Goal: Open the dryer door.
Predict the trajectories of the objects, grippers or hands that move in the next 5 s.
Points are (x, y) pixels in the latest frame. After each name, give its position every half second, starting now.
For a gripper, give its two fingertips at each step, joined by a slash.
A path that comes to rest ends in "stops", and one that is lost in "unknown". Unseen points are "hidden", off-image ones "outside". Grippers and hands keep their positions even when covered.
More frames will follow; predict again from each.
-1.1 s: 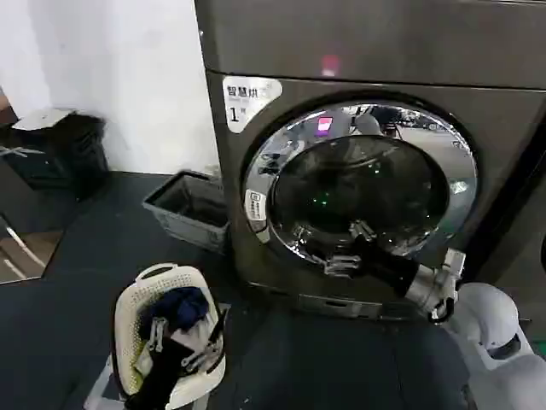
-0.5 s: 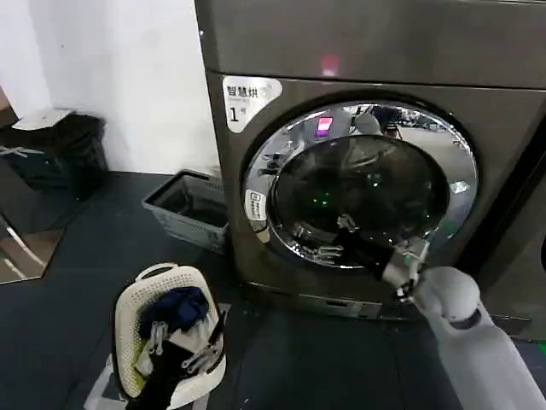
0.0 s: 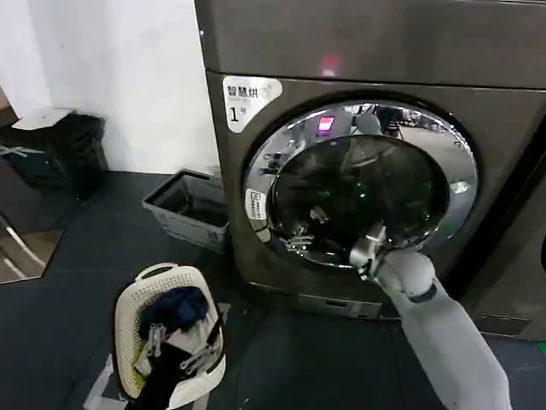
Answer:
round chrome and glass dryer door: (360, 185) (360, 185) (359, 192) (359, 208) (364, 223) (371, 236) (373, 240) (387, 252) (422, 279) (472, 293) (517, 292)
left gripper: (165, 301)/(222, 313) (160, 298)/(218, 309) (162, 286)/(206, 302) (158, 261)/(191, 268) (171, 238)/(198, 248) (212, 227)/(234, 244) (265, 234)/(282, 258) (311, 246)/(323, 278) (356, 267)/(372, 306) (404, 276)/(424, 317) (451, 276)/(473, 319)
right gripper: (268, 228)/(294, 200) (252, 232)/(277, 201) (248, 258)/(272, 218) (261, 303)/(274, 252) (282, 338)/(288, 282) (329, 347)/(333, 296) (419, 310)/(428, 269) (479, 278)/(498, 243) outside outside outside

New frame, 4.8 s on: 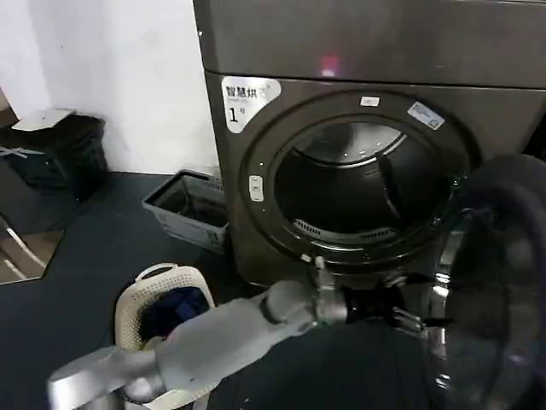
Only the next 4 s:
round chrome and glass dryer door: (505, 296) (535, 288) (544, 276) stops
left gripper: (432, 279)/(453, 321) (480, 272)/(503, 316) (486, 253)/(511, 295) (433, 244)/(457, 288) (354, 256)/(371, 300) (271, 271)/(281, 315) (207, 284)/(211, 327) (170, 295)/(171, 336) (132, 306)/(131, 345)

